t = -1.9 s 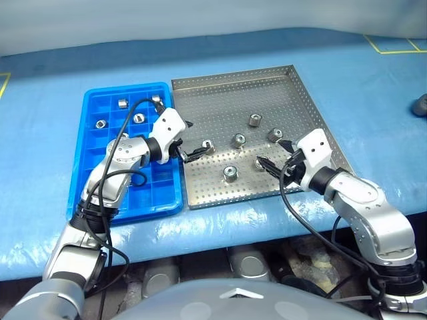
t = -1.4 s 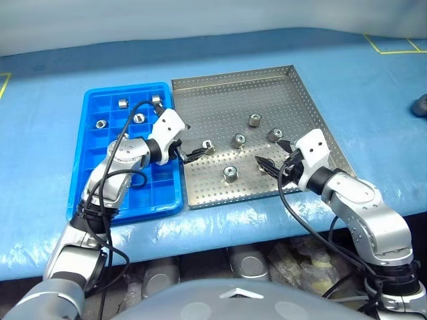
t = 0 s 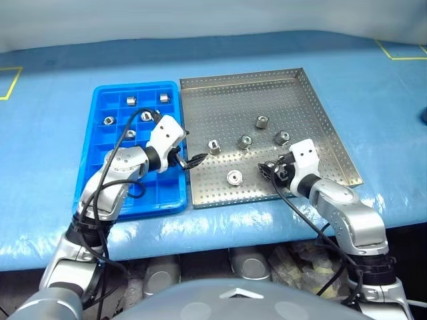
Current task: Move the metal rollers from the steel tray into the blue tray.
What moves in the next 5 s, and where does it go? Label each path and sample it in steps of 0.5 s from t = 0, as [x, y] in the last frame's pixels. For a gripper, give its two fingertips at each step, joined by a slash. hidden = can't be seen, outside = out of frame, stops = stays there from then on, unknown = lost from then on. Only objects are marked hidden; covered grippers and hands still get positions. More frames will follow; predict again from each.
metal roller: [272, 167] [262, 160] [202, 133] [161, 137] [157, 137] [157, 145] [158, 147] [158, 148] [155, 149] hidden [161, 147]
metal roller: [234, 177] [236, 177] [236, 178] hidden hidden hidden hidden hidden [239, 179] [160, 150] [137, 187]
metal roller: [282, 138] [284, 139] [286, 140] [295, 144] [297, 145] [298, 145] [297, 145] [295, 144] [292, 143] [294, 145] [298, 147]
metal roller: [262, 122] [264, 123] [266, 124] [275, 127] [277, 127] [278, 127] [277, 127] [274, 127] [272, 126] [274, 127] [278, 129]
metal roller: [214, 147] [216, 147] [216, 147] hidden hidden hidden hidden hidden [222, 148] [223, 148] [227, 149]
metal roller: [245, 141] [247, 142] hidden [256, 146] [258, 146] [258, 147] [258, 146] [256, 145] [253, 145] [255, 146] [258, 147]
left gripper: [208, 154]/[189, 133] [186, 144]/[163, 128] [127, 119]/[96, 121] [104, 121]/[72, 127] [112, 123]/[81, 130] [122, 127]/[93, 133] [139, 127]/[110, 130] [152, 131]/[122, 128] [161, 131]/[131, 125] [118, 115]/[87, 120] [119, 126]/[88, 130]
right gripper: [258, 164]/[279, 155] [252, 158]/[266, 151] [189, 135]/[204, 123] [151, 142]/[164, 130] [146, 142]/[160, 129] [147, 131]/[164, 116] [172, 136]/[188, 122] [205, 161]/[219, 150] [229, 179]/[243, 171] [151, 156]/[165, 143] [127, 193]/[141, 180]

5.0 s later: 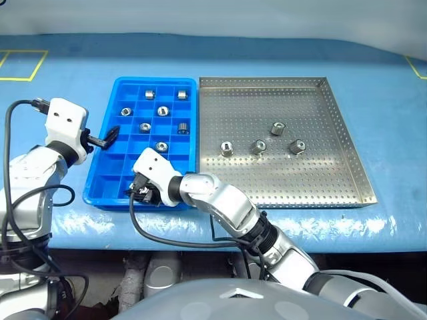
metal roller: [161, 147] [162, 147] [158, 148] stops
metal roller: [137, 187] [145, 189] [148, 193] stops
metal roller: [298, 147] [298, 147] [294, 145] [289, 143] [288, 144] [288, 143] [276, 117] [204, 128] [193, 137] [187, 149] [198, 142]
metal roller: [278, 129] [278, 129] [274, 127] [271, 126] [271, 126] [271, 126] [268, 107] [192, 120] [179, 130] [169, 142] [181, 135]
metal roller: [258, 147] [259, 147] [255, 146] [252, 145] [252, 145] [252, 145] [250, 144] [255, 145] [254, 145] [253, 145] hidden
left gripper: [119, 126]/[88, 130] [135, 126]/[105, 128] [152, 126]/[123, 126] [155, 127]/[126, 125] [155, 127]/[126, 125] [155, 127]/[126, 125] [150, 127]/[121, 125] [142, 127]/[111, 118] [171, 124]/[146, 103] [184, 136]/[166, 110] [185, 150]/[170, 124]
right gripper: [127, 193]/[141, 180] [208, 151]/[224, 141] [279, 127]/[300, 119] [283, 141]/[305, 134] [280, 146]/[297, 140] [280, 145]/[296, 139] [270, 122]/[284, 116] [201, 134]/[214, 127] [190, 142]/[202, 135] [184, 156]/[195, 147] [194, 149]/[205, 141]

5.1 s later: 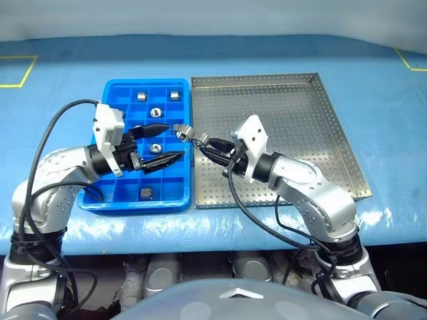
metal roller: [201, 140] [189, 141] [192, 144] [194, 141] [197, 134] [203, 127] [210, 121] [246, 128] [234, 118] [201, 138] [179, 160]
metal roller: [185, 133] [171, 133] [174, 135] [175, 132] [177, 126] [182, 122] [189, 120] [106, 96] [107, 75] [124, 101] [129, 125]
left gripper: [185, 153]/[170, 127] [183, 149]/[168, 123] [187, 146]/[171, 123] [187, 143]/[174, 125] [190, 135]/[177, 123] [195, 127]/[182, 121] [201, 122]/[189, 120] [117, 91]/[105, 96] [122, 78]/[104, 76] [137, 110]/[119, 101] [140, 132]/[122, 123]
right gripper: [197, 147]/[208, 139] [187, 150]/[198, 141] [189, 152]/[202, 143] [190, 149]/[203, 140] [193, 142]/[205, 134] [197, 133]/[211, 126] [202, 124]/[218, 121] [239, 133]/[253, 126] [230, 124]/[243, 117] [197, 143]/[210, 134] [178, 163]/[190, 152]

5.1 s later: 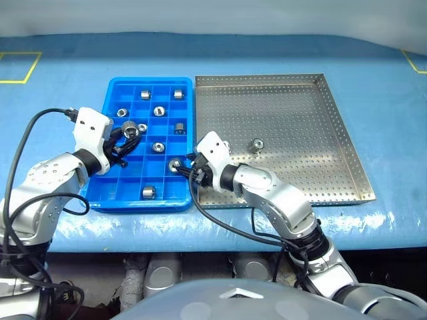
metal roller: [158, 147] [158, 147] [157, 147] [158, 147] [161, 146] hidden hidden hidden [145, 152] [160, 146] [163, 146]
metal roller: [149, 192] [149, 192] [148, 193] [149, 192] [149, 192] [138, 199] [135, 201] [135, 201] [139, 198] [152, 190] [154, 190]
metal roller: [175, 165] [177, 165] [173, 168] [174, 168] [173, 168] [161, 171] [157, 173] [157, 173] [162, 171] [176, 166] [179, 166]
metal roller: [130, 129] [124, 122] [117, 137] [109, 139] hidden [101, 159] [95, 163] [96, 162] [101, 158] [119, 148] [123, 147]
metal roller: [225, 147] hidden [223, 147] [224, 147] [223, 148] [209, 146] [205, 145] [196, 138] [156, 124] [127, 164] [135, 164]
metal roller: [256, 145] [256, 145] hidden hidden hidden [241, 141] [235, 141] [235, 141] [238, 141] hidden hidden
left gripper: [140, 137]/[123, 127] [134, 129]/[116, 123] [127, 142]/[109, 137] [127, 138]/[106, 132] [166, 123]/[141, 115] [222, 143]/[204, 128] [217, 151]/[201, 136] [204, 140]/[193, 131] [167, 127]/[156, 119] [138, 166]/[126, 158] [146, 165]/[132, 157]
right gripper: [174, 167]/[186, 155] [193, 133]/[208, 119] [215, 119]/[232, 109] [216, 120]/[234, 110] [228, 126]/[246, 115] [248, 151]/[266, 138] [250, 146]/[268, 134] [246, 144]/[265, 132] [238, 151]/[256, 139] [227, 154]/[242, 141] [224, 155]/[239, 141]

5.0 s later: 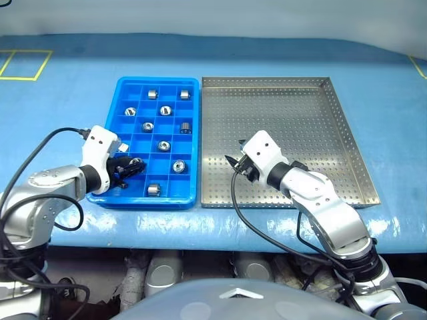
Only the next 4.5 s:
metal roller: [163, 146] [162, 146] hidden [140, 154] [134, 157] [140, 155] [163, 146] [169, 144] [167, 145] hidden
metal roller: [154, 190] [153, 191] [148, 193] hidden hidden [135, 201] [153, 190] [158, 188] [156, 189] [148, 193]
metal roller: [179, 166] [178, 166] [172, 167] hidden hidden [157, 173] [178, 166] [183, 165] [181, 165] [172, 168]
metal roller: [123, 147] hidden hidden [97, 162] [91, 167] hidden [126, 145] [127, 144] hidden [108, 155]
metal roller: [135, 164] [139, 167] hidden [119, 179] [113, 183] hidden [144, 165] [145, 165] [143, 166] hidden
metal roller: hidden hidden [252, 145] [236, 141] [222, 135] [182, 125] [133, 162] [118, 179] hidden hidden
left gripper: [146, 165]/[132, 157] [169, 145]/[151, 135] [234, 133]/[216, 122] [239, 148]/[224, 135] [229, 139]/[217, 129] [192, 130]/[178, 121] [144, 167]/[128, 157] [139, 177]/[117, 167] [181, 151]/[157, 135] [218, 141]/[199, 120]
right gripper: [224, 155]/[239, 141] [228, 152]/[243, 138] [241, 151]/[258, 139] [251, 154]/[269, 142] [250, 156]/[267, 145] [233, 162]/[248, 150] [211, 166]/[223, 150] [208, 166]/[219, 150] [240, 150]/[256, 136] [263, 140]/[288, 125]

